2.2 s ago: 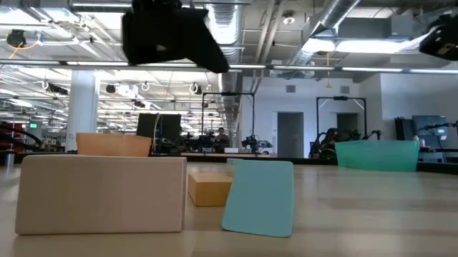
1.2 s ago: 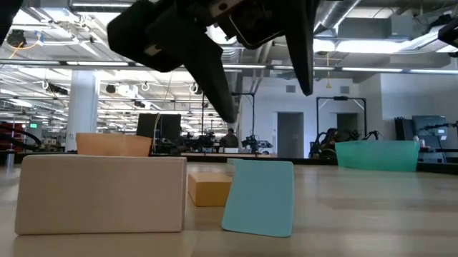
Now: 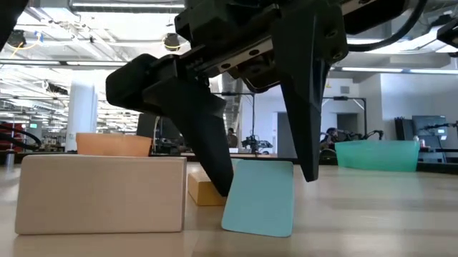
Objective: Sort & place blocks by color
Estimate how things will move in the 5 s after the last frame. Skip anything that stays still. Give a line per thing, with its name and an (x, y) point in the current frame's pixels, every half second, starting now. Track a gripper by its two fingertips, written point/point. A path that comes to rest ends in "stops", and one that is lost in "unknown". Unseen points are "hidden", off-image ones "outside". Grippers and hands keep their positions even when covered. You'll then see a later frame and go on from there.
teal triangular block: (259, 198) (261, 197) hidden hidden (246, 13) (244, 3) stops
robot's left gripper: (231, 193)/(305, 180) (243, 190)/(293, 181) (295, 108)/(327, 93) outside (242, 21)/(246, 6) (243, 6)/outside outside stops
robot's right gripper: outside outside outside (433, 1)/(401, 25) outside outside outside outside outside outside/(234, 4) outside/(236, 3)

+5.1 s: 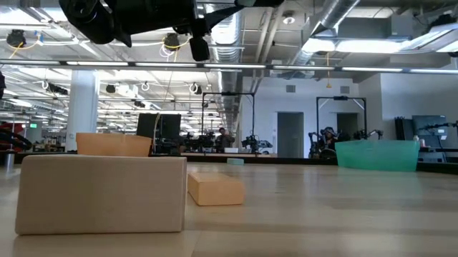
teal triangular block: (245, 2) (314, 55) (354, 117) hidden hidden hidden hidden hidden hidden hidden hidden
robot's left gripper: (244, 5)/outside (238, 44)/(239, 20) (238, 43)/(239, 20) (239, 42)/(240, 18) (240, 42)/(241, 18) (218, 89)/(226, 66) (21, 80)/(9, 56) outside outside outside outside
robot's right gripper: outside/(239, 2) (314, 56)/(316, 60) (350, 122)/(356, 119) (365, 136)/(367, 130) (361, 132)/(363, 126) (321, 84)/(327, 95) (313, 45)/(308, 68) (315, 34)/(306, 60) stops

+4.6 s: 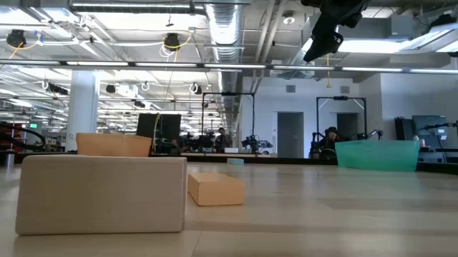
small orange block: hidden hidden hidden (205, 60) (387, 68) hidden hidden hidden hidden hidden hidden
robot's left gripper: outside outside outside (220, 64)/(220, 53) (384, 58)/(395, 44) outside outside outside (290, 96)/(295, 81) (201, 5)/outside (129, 6)/outside
robot's right gripper: (314, 33)/(306, 60) (314, 33)/(305, 60) (326, 26)/(316, 57) outside/(371, 33) outside outside outside outside outside outside/(382, 1) outside

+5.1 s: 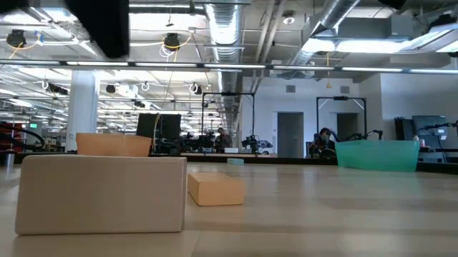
beige rectangular block: (102, 195) (115, 195) (128, 196) (127, 193) (182, 29) (160, 44) (142, 78) (124, 112) (114, 146) hidden hidden
robot's left gripper: (120, 53)/(24, 9) (117, 159)/(56, 179) (176, 173)/(154, 187) (167, 217)/(159, 233) (200, 44)/(201, 42) (170, 50)/(172, 50) (132, 102)/(134, 102) (117, 127)/(119, 127) (115, 134)/(124, 135) (127, 118)/(141, 119) (175, 91)/(172, 80)
robot's right gripper: outside outside/(374, 6) outside/(369, 10) outside/(378, 10) outside/(403, 8) outside outside/(344, 12) outside/(294, 20) outside/(297, 18) (298, 5)/(306, 54) (294, 29)/(293, 63)

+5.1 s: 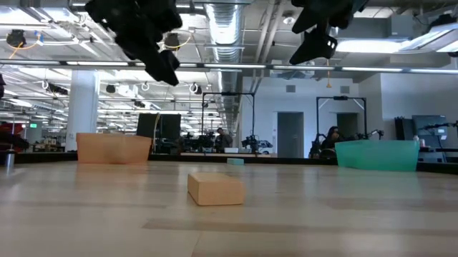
flat orange block: (215, 189) (215, 189) (211, 189) (205, 189) (224, 64) hidden hidden hidden hidden hidden (444, 16)
robot's left gripper: (176, 85)/(165, 71) (199, 111)/(166, 100) (230, 155)/(181, 150) (225, 199)/(177, 203) (225, 89)/(211, 82) outside outside outside outside outside (245, 41)/(247, 8)
robot's right gripper: (295, 30)/(292, 63) (315, 44)/(310, 75) (351, 60)/(338, 88) (365, 55)/(353, 87) (380, 39)/(375, 66) outside outside outside outside outside outside

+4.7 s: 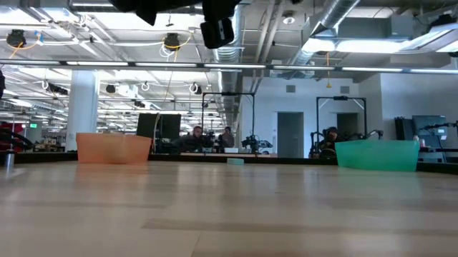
flat teal block: (235, 161) (235, 161) (235, 161) (235, 161) (235, 161) (235, 161) (235, 161) (220, 162) (191, 162) stops
robot's left gripper: outside (234, 70)/(239, 42) (234, 71)/(239, 45) (234, 76)/(240, 52) (234, 80)/(240, 57) (221, 131)/(236, 123) (236, 153)/(251, 149) (229, 159)/(234, 158) (184, 156)/(185, 156) (200, 137)/(203, 138) (179, 149)/(195, 151)
robot's right gripper: outside outside outside outside outside (434, 10)/(409, 51) (395, 38)/(376, 64) (406, 33)/(386, 58) (408, 24)/(388, 51) (400, 16)/(380, 44) (390, 7)/(374, 38)

